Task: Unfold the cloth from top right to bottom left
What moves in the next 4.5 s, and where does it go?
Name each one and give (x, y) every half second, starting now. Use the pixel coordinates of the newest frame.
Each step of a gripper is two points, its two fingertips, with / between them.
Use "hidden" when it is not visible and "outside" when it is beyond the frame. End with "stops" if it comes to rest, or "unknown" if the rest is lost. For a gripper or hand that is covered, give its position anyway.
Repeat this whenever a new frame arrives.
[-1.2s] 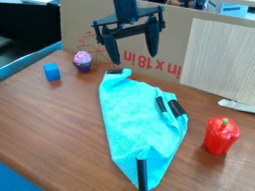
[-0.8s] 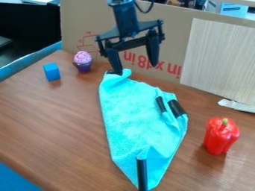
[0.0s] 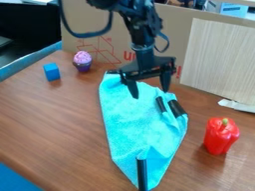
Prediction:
turquoise cloth with black tape: (140, 124) (140, 124) (140, 124) (139, 124) (139, 125) (131, 127) (117, 129) (104, 129) (92, 129) (82, 128)
black robot gripper: (136, 98)/(166, 92) (146, 109)/(172, 104) (154, 113)/(168, 111) (145, 108)/(151, 107) (124, 101)/(130, 100) (91, 100)/(97, 99) (54, 105)/(61, 104) (32, 108)/(39, 107) (16, 107)/(23, 106) (2, 107)/(10, 106)

